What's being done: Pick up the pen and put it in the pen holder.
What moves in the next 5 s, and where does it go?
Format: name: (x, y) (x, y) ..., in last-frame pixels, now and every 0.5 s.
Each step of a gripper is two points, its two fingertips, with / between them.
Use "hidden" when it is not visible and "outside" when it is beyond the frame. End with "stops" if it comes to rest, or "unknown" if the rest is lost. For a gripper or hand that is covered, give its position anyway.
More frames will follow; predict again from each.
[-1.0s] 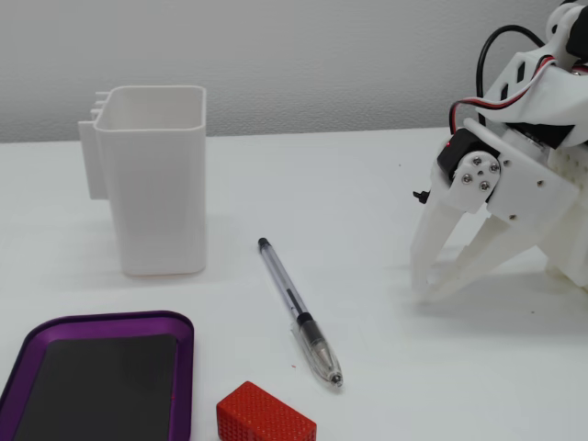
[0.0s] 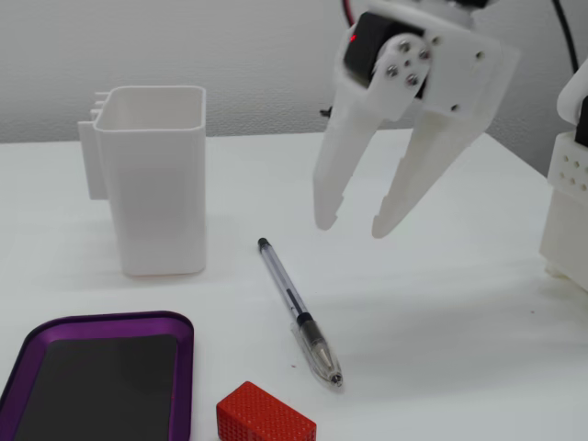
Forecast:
clear ballpoint pen: (300, 311) (300, 311) (300, 311) (286, 169) (273, 28) hidden hidden hidden (162, 176) stops
white robot gripper: (323, 228)/(378, 236) (264, 286)/(345, 282) (274, 321)/(355, 318) outside outside outside outside outside (115, 24)/(127, 49) outside outside

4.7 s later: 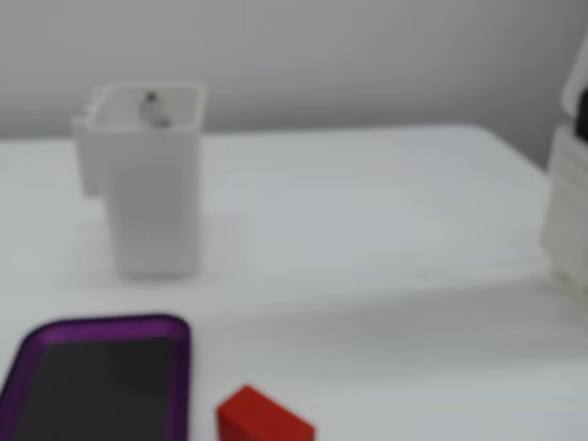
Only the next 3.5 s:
white robot gripper: outside outside (382, 256)/(417, 278) (396, 272)/(423, 289) (414, 291)/(430, 303) (424, 303)/(435, 311) stops

